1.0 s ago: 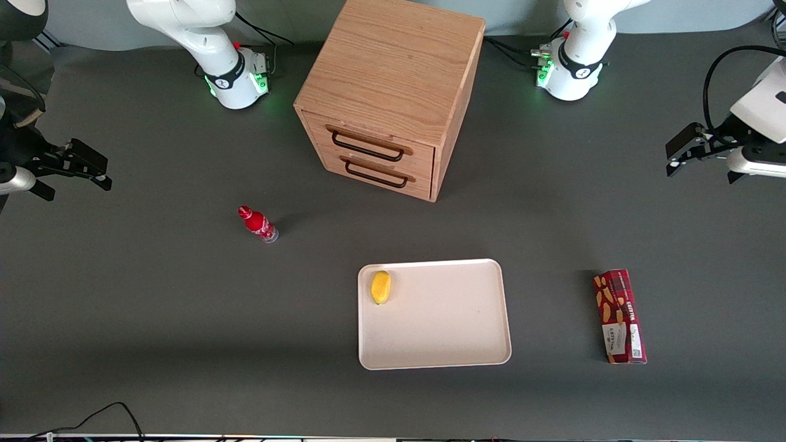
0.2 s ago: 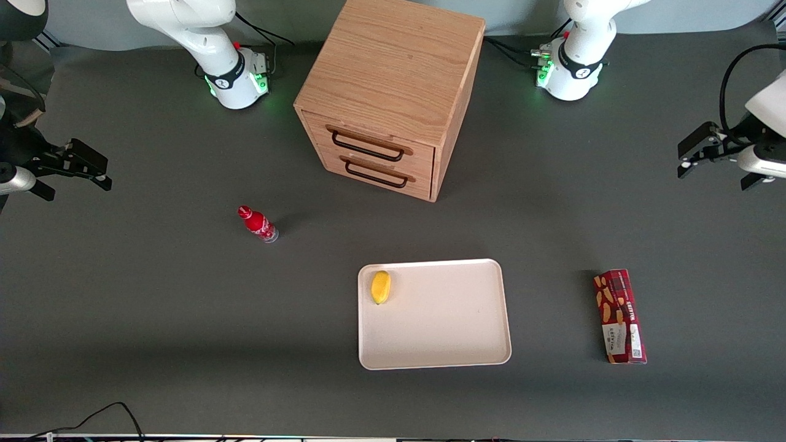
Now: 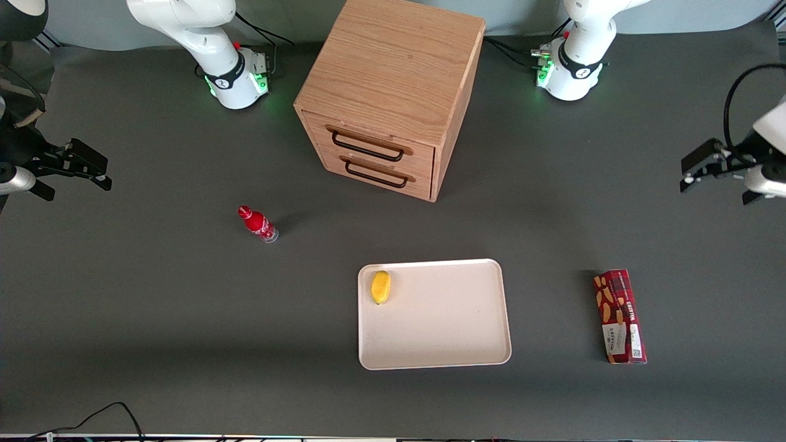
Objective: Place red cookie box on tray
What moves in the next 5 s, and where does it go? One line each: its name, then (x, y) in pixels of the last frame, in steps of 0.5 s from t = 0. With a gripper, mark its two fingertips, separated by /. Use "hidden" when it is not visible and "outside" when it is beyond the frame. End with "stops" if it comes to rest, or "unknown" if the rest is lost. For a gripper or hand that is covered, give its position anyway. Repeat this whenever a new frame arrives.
red cookie box: (620, 317) (620, 317) (620, 317) (623, 315) (627, 313) (623, 308) (565, 281) (512, 277) (489, 291) (476, 298) (476, 298)
gripper: (681, 191)/(739, 202) (653, 279)/(702, 285) (623, 325)/(664, 325) (615, 328)/(651, 328) (624, 331)/(634, 330) (638, 319)/(645, 319) (581, 274)/(588, 273) (505, 295)/(510, 295) (476, 309)/(481, 308) (476, 311)/(482, 311) (469, 313)/(500, 310)

